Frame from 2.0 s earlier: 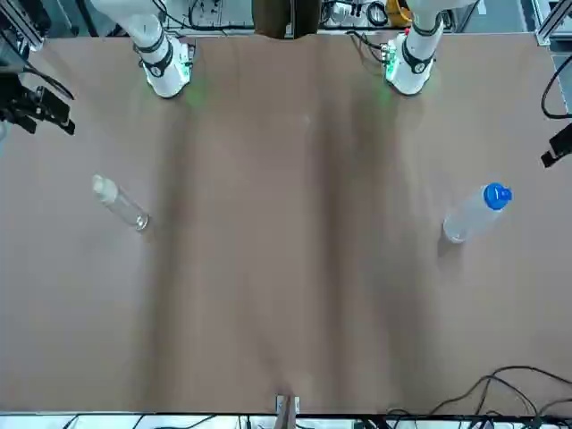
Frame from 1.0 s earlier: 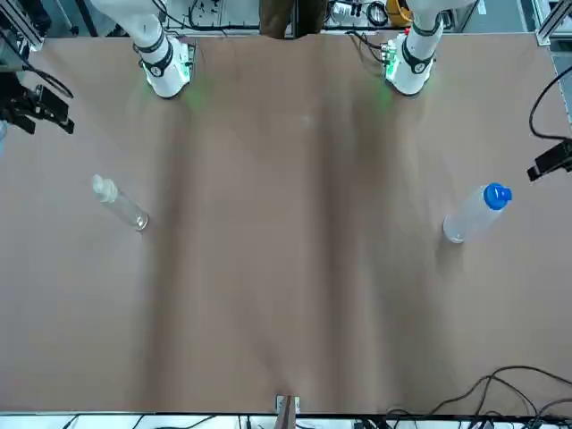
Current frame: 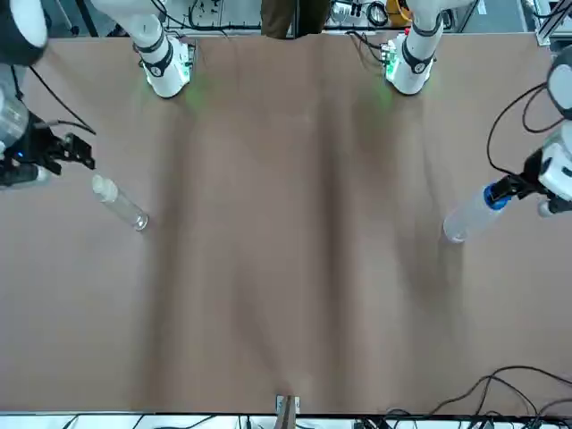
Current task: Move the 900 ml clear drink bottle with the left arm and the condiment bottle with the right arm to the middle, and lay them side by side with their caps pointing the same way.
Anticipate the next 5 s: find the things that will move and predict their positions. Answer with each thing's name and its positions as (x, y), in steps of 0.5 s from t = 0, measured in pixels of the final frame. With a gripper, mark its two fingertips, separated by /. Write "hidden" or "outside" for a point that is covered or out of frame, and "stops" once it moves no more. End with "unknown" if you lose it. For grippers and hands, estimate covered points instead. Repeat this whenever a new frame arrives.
small clear condiment bottle with white cap: (119, 203) (119, 203) (119, 203) (119, 203) (120, 203) (128, 204) (136, 205) (159, 204) (194, 206) (229, 210) (264, 214)
clear drink bottle with blue cap: (476, 214) (476, 214) (476, 214) (476, 214) (476, 213) (477, 211) (478, 209) (462, 213) (431, 220) (399, 227) (366, 235)
left gripper: (93, 168)/(59, 173) (105, 176)/(74, 181) (109, 180)/(80, 185) (110, 181)/(85, 186) (110, 185)/(92, 189) (118, 187)/(103, 189) (127, 188)/(114, 189) (154, 185)/(142, 185) (191, 189)/(181, 189) (228, 200)/(219, 198) (265, 210)/(256, 206)
right gripper: (491, 199)/(518, 198) (489, 194)/(516, 193) (490, 194)/(517, 193) (485, 202)/(510, 198) (485, 202)/(506, 197) (486, 200)/(507, 195) (488, 197)/(507, 192) (472, 204)/(488, 196) (442, 216)/(453, 202) (411, 228)/(418, 205) (381, 240)/(382, 209)

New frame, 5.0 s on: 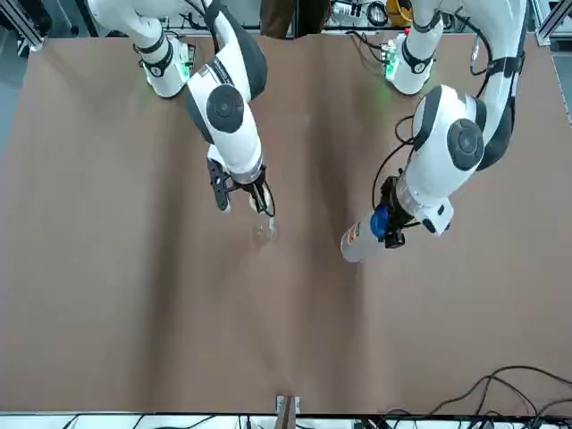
clear drink bottle with blue cap: (366, 235) (363, 236) (359, 237) (355, 239) stops
left gripper: (265, 210)/(256, 206) (268, 211)/(260, 208) (271, 212)/(263, 209) (274, 213)/(266, 211) (280, 209)/(269, 212) (274, 185)/(266, 186) (266, 182)/(258, 181) (262, 181)/(252, 182) (272, 191)/(253, 205) (271, 194)/(260, 207) (271, 196)/(268, 210)
right gripper: (381, 240)/(382, 209) (384, 243)/(384, 207) (387, 247)/(386, 204) (391, 251)/(387, 202) (412, 235)/(416, 220) (396, 209)/(408, 198) (379, 208)/(390, 209) (363, 208)/(377, 222) (350, 217)/(386, 240) (350, 218)/(382, 241) (350, 220)/(377, 241)

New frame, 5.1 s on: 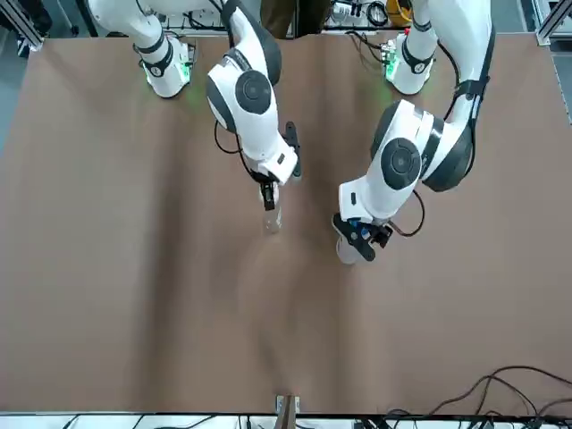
small clear condiment bottle with white cap: (271, 207) (271, 208) (270, 208) (267, 209) (262, 215) (258, 222) (257, 226) (259, 229) stops
clear drink bottle with blue cap: (354, 236) (354, 236) (354, 236) (353, 236) (348, 238) (343, 239) (341, 240) stops
left gripper: (271, 197)/(269, 210) (269, 189)/(272, 203) (268, 188)/(270, 201) (267, 188)/(263, 200) (264, 195)/(255, 205) (261, 202)/(246, 210) (262, 208)/(246, 215) (266, 213)/(250, 220) (267, 215)/(250, 222) (269, 213)/(252, 224) (271, 210)/(255, 227)
right gripper: (350, 220)/(376, 241) (350, 220)/(377, 241) (350, 220)/(375, 240) (349, 221)/(373, 239) (344, 229)/(363, 234) (338, 236)/(353, 230) (337, 243)/(348, 226) (339, 249)/(346, 223) (338, 256)/(345, 222) (337, 256)/(344, 221) (359, 223)/(366, 207)

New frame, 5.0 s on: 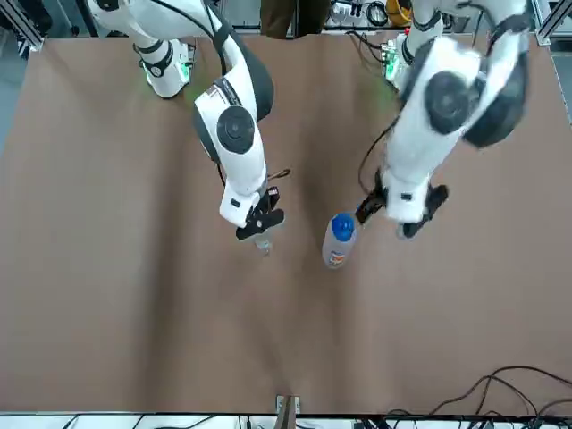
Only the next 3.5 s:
left gripper: (271, 210)/(255, 227) (262, 207)/(248, 226) (253, 204)/(241, 225) (175, 190)/(148, 197) (107, 165)/(68, 161) (81, 127)/(41, 124) (70, 128)/(29, 125) (68, 131)/(27, 129)
right gripper: (359, 223)/(366, 207) (412, 211)/(430, 199) (464, 200)/(493, 190) (498, 178)/(536, 172) (513, 165)/(556, 160) (506, 167)/(548, 164) stops

